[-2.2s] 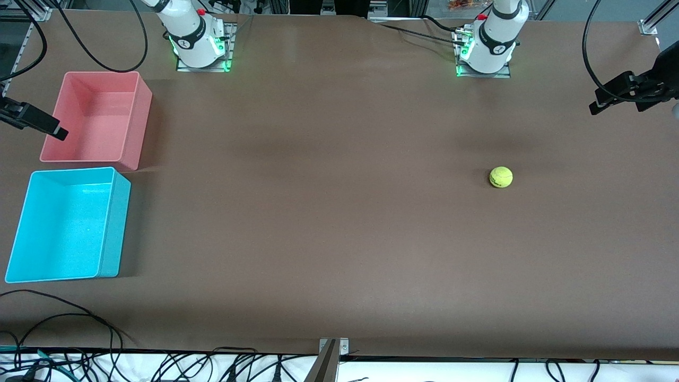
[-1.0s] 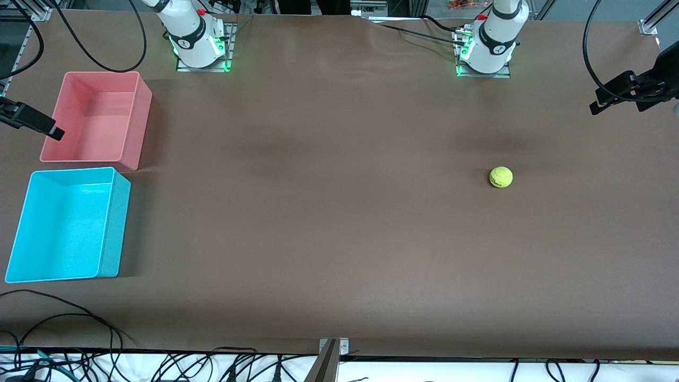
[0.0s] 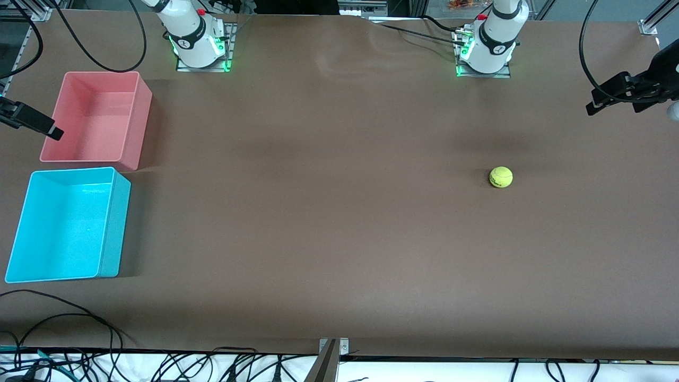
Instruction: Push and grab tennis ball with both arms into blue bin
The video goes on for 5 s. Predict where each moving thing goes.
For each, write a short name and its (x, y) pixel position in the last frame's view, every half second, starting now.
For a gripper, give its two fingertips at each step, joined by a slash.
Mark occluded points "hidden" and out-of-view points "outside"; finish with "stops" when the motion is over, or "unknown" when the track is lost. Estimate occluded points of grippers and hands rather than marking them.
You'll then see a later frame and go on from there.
robot's left gripper: (590, 110)/(632, 108) (583, 118)/(624, 115) (585, 129)/(624, 125) (591, 145)/(628, 139) (573, 146)/(609, 141) (561, 160)/(595, 155) (550, 165)/(582, 160) (534, 172)/(564, 168) (530, 171)/(548, 170) (536, 171)/(536, 171) (536, 172)/(536, 173)

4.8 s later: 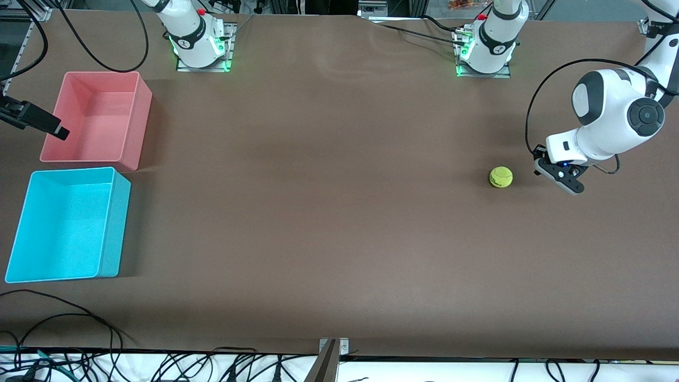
yellow-green tennis ball: (501, 177) (501, 177) (501, 177) (501, 177) (501, 177) (499, 177) (496, 177) (408, 184) (316, 190) (233, 193) (173, 194)
robot's left gripper: (537, 171)/(537, 172) (537, 177)/(537, 177) (532, 181)/(532, 182) (524, 181)/(524, 182) (524, 181)/(524, 181) (522, 176)/(522, 176) (514, 177)/(514, 177) (439, 176)/(439, 176) (446, 179)/(446, 180) (450, 178)/(452, 183) (456, 174)/(466, 191)

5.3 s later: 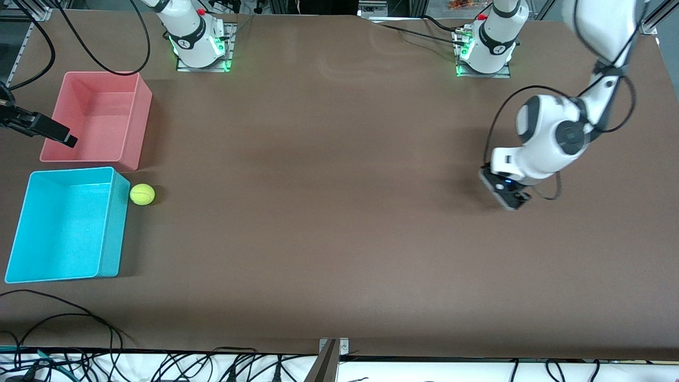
yellow-green tennis ball: (142, 194) (145, 194) (147, 194) (150, 194) (150, 194) (150, 194) (149, 194) (145, 194) (126, 189) (93, 180) (88, 181)
robot's left gripper: (484, 179)/(502, 202) (555, 172)/(586, 194) (575, 148)/(612, 168) (595, 109)/(639, 121) (589, 110)/(633, 115) (587, 116)/(630, 121) (575, 114)/(619, 121) stops
robot's right gripper: (36, 133)/(73, 143) (61, 135)/(99, 143) (104, 155)/(138, 161) (117, 186)/(149, 188) (125, 193)/(156, 195) (129, 194)/(158, 195) (134, 199)/(163, 200) (140, 199)/(160, 199) (122, 195)/(143, 196) (86, 185)/(108, 183) (88, 188)/(105, 184)

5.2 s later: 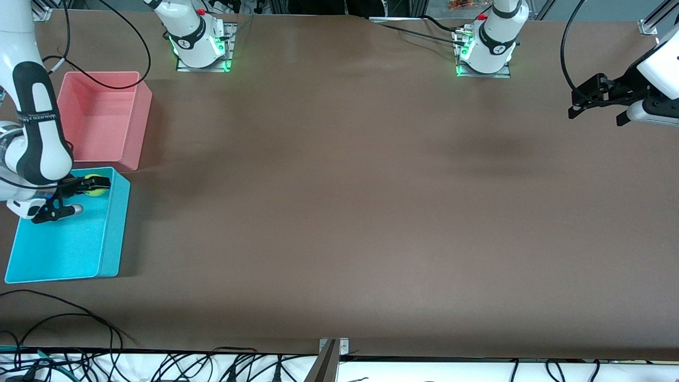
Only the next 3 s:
robot's right gripper: (95, 191)/(111, 187) (81, 199)/(107, 192) (42, 203)/(72, 198) outside/(31, 167) (26, 164)/(68, 161) (29, 135)/(70, 136) (32, 129)/(74, 129)

